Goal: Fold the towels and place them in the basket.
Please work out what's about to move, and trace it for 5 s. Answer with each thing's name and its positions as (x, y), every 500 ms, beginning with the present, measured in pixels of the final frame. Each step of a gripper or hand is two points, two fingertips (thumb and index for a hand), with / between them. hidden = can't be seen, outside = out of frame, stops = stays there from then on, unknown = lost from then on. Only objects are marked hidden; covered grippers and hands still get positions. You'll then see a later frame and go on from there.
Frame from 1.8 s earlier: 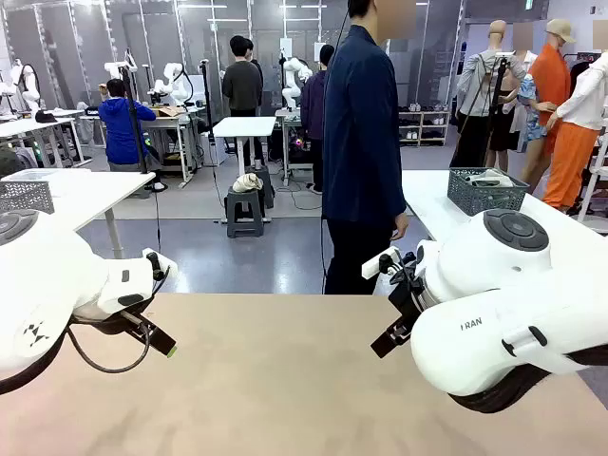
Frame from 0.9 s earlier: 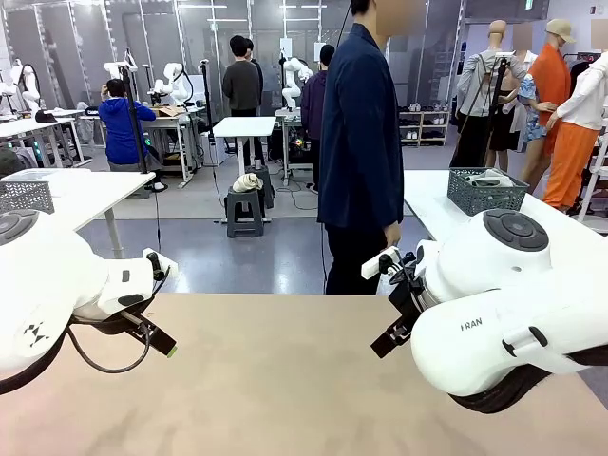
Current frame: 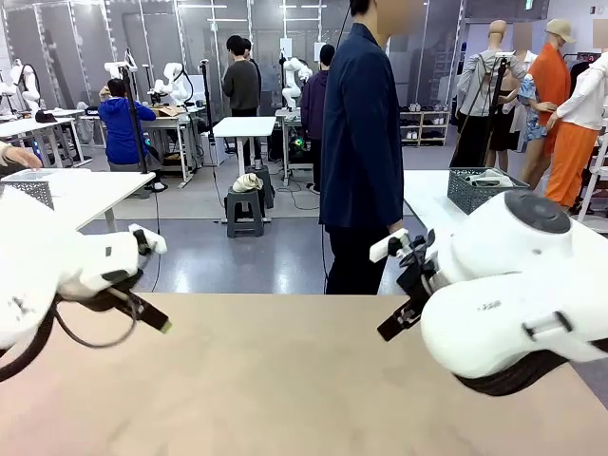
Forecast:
gray perforated basket: (486, 192) (486, 192) (486, 192) (486, 192) (486, 192) (486, 192) (486, 192) (486, 192) (486, 192) (467, 184) (448, 177)
light blue towel with loop: (488, 180) (488, 180) (488, 180) (488, 180) (488, 180) (488, 180) (488, 180) (488, 180) (488, 180) (468, 173) (447, 166)
gray-blue towel: (486, 188) (486, 188) (486, 188) (486, 188) (486, 188) (486, 188) (486, 188) (486, 188) (486, 188) (467, 181) (448, 173)
hand on the left: (400, 238)/(391, 246) (398, 238)/(387, 245) (403, 234)/(392, 239) (404, 238)/(393, 244) (405, 242)/(393, 249) (403, 248)/(395, 257) (401, 255)/(397, 266) (423, 214)/(415, 218) (493, 183)/(499, 194) (478, 173)/(483, 185) (463, 164)/(468, 176)
robot's left gripper: (165, 328)/(135, 309) (78, 232)/(49, 214) outside outside outside outside outside outside outside stops
robot's right gripper: (417, 311)/(384, 334) (491, 226)/(456, 250) (587, 130)/(545, 159) (590, 130)/(548, 158) (596, 102)/(559, 129) outside outside outside outside stops

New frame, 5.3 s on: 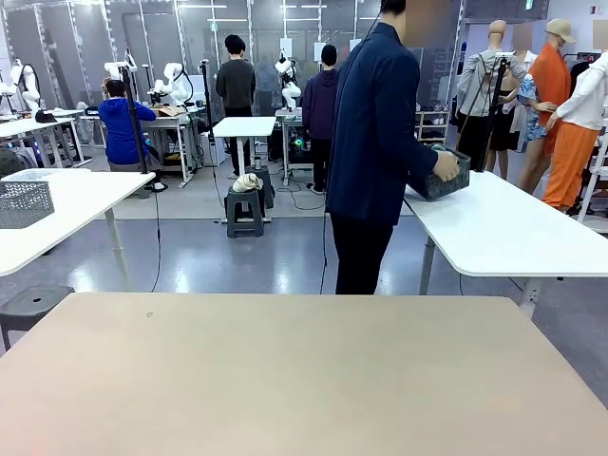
gray perforated basket: (437, 172) (468, 123) (475, 115) (481, 107) (478, 124) (449, 175) (457, 207) (503, 218) (552, 226) stops
light blue towel with loop: (435, 162) (453, 116) (446, 138) (439, 160) (434, 174) stops
gray-blue towel: (436, 169) (457, 123) (449, 147) (440, 170) (435, 183) stops
green towel: (439, 162) (453, 115) (457, 140) (461, 165) (464, 180) (464, 180) (464, 180) hidden hidden hidden (464, 180)
hand on the left: (454, 158)/(459, 170) (484, 112)/(483, 123) (489, 103)/(489, 113) (494, 94)/(496, 104) (487, 111)/(488, 121) (439, 171)/(436, 181) (383, 217)/(381, 227) (373, 252)/(370, 260) (402, 260)/(399, 269) (409, 263)/(405, 272) (408, 266)/(403, 275)
hand on the right: outside (435, 114)/(438, 118) (446, 108)/(446, 109) (457, 102)/(455, 101) (457, 113)/(457, 111) (449, 152)/(453, 154) (455, 185)/(466, 180) (487, 195)/(501, 190) (530, 199)/(546, 194) (503, 197)/(523, 192) (455, 195)/(460, 203)

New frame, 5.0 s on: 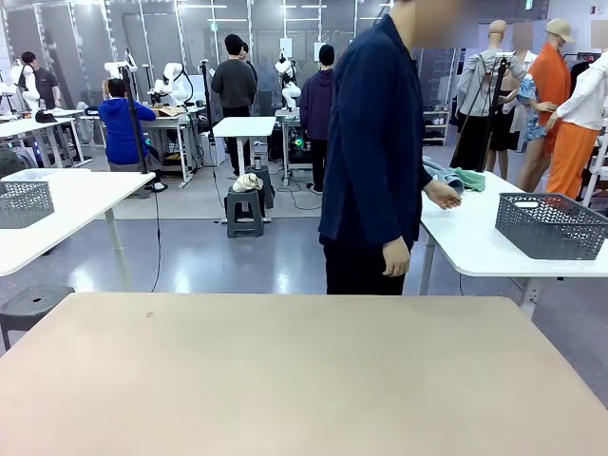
light blue towel with loop: (434, 174) (435, 174) (436, 176) (437, 176) (448, 150) (406, 155) (295, 222) (287, 243) (281, 259) (263, 258) (280, 370)
hand on the left: (408, 266)/(403, 275) (362, 265)/(356, 273) (369, 243)/(364, 251) (372, 223)/(367, 232) (347, 226)/(345, 234) (336, 214)/(336, 224) (305, 200)/(305, 212) (275, 223)/(276, 233) (237, 223)/(235, 234) (201, 192)/(197, 212) (198, 276)/(194, 295)
hand on the right: (455, 195)/(460, 203) (423, 173)/(426, 177) (427, 166)/(433, 164) (436, 168)/(445, 167) (453, 128)/(459, 123) (411, 113)/(413, 111) (311, 171)/(306, 175) (300, 201)/(296, 207) (312, 220)/(308, 227) (336, 213)/(333, 223) (365, 272)/(371, 289)

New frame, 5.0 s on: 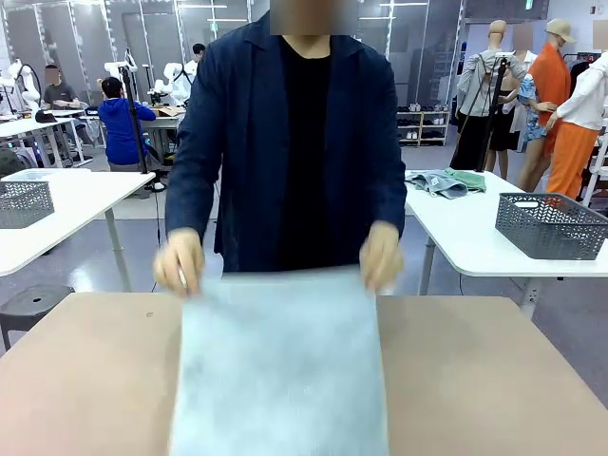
hand on the left: (198, 276)/(194, 295) (221, 304)/(220, 320) (224, 303)/(220, 318) (226, 288)/(216, 300) (224, 290)/(219, 298) (272, 291)/(266, 301) (318, 279)/(312, 288) (365, 266)/(358, 275) (408, 256)/(401, 265) outside outside
hand on the right: (365, 272)/(371, 289) (358, 316)/(364, 324) (349, 320)/(356, 326) (355, 286)/(363, 298) (364, 259)/(370, 267) (356, 238)/(359, 245) (378, 216)/(384, 219) (400, 193)/(408, 193) (423, 173)/(433, 171) (440, 169)/(447, 169) outside
robot's left gripper: outside outside outside outside outside outside outside/(15, 401) outside/(11, 400) outside/(26, 373) outside/(42, 370) (112, 427)/(150, 379)
robot's right gripper: outside outside outside outside (597, 45)/(602, 54) (487, 222)/(503, 253) (453, 364)/(482, 416) (444, 398)/outside (434, 379)/(459, 447) (425, 381)/(450, 449) (369, 388)/(382, 448)

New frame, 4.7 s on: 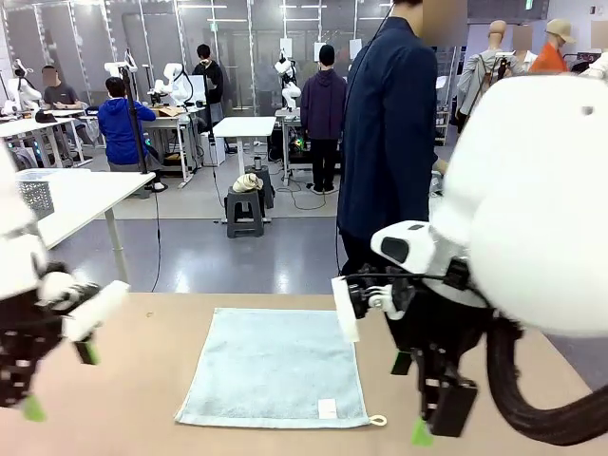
green towel: hidden hidden hidden hidden (438, 174) (448, 182) (463, 177) (480, 162) (480, 174) (467, 204) (460, 209)
hand on the left: outside outside outside outside (444, 150)/(442, 162) (463, 149)/(461, 163) (483, 142)/(481, 156) (504, 131)/(503, 144) (492, 154)/(491, 167) (460, 200)/(456, 212) (459, 199)/(456, 212)
hand on the right: (444, 171)/(450, 171) outside outside outside (435, 134)/(443, 129) outside outside (476, 121)/(485, 117) outside outside outside
robot's left gripper: (34, 418)/(90, 366) (139, 439)/(171, 392) outside/(192, 410) outside/(194, 414) outside/(194, 411) outside/(193, 409) outside/(186, 414) outside/(188, 414) (168, 454)/(191, 409) stops
robot's right gripper: (398, 379)/(417, 444) (367, 397)/(379, 453) (371, 395)/(380, 448) (367, 391)/(374, 443) (367, 390)/(374, 442) (369, 397)/(374, 446) (368, 412)/outside (362, 408)/outside (357, 407)/outside (355, 402)/(360, 451) (355, 402)/(360, 451)

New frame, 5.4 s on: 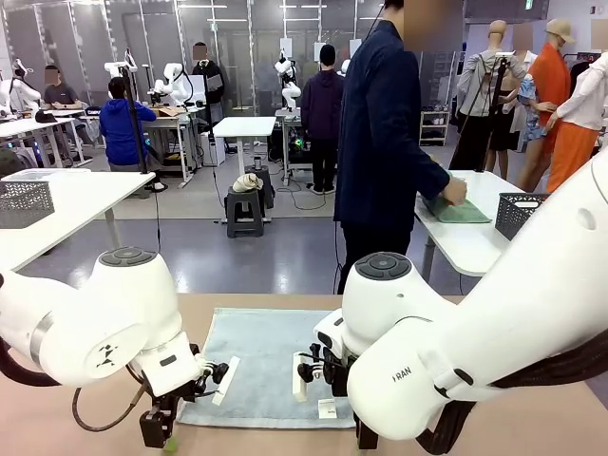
hand on the left: (465, 190)/(462, 202) (482, 197)/(480, 208) (484, 208)/(486, 219) (465, 212)/(476, 221) (460, 210)/(471, 218) outside outside outside (454, 222)/(450, 233) (467, 214)/(466, 224) (462, 219)/(460, 230)
hand on the right: (434, 166)/(440, 168) (454, 172)/(461, 175) (459, 183)/(466, 187) (443, 185)/(450, 188) (441, 179)/(449, 184) (450, 188)/(458, 190) (460, 202)/(469, 199) (455, 207)/(463, 203) (440, 201)/(448, 199) outside outside
robot's left gripper: (171, 450)/(191, 407) (174, 440)/(192, 402) (178, 441)/(195, 402) (185, 433)/(194, 411) (192, 420)/(193, 417) stops
robot's right gripper: (356, 403)/(360, 449) (356, 400)/(359, 440) (356, 401)/(359, 442) (356, 410)/(357, 432) (354, 413)/(355, 416) (354, 414)/(355, 419) (354, 415)/(355, 419) (354, 410)/(355, 423) (354, 410)/(354, 418) stops

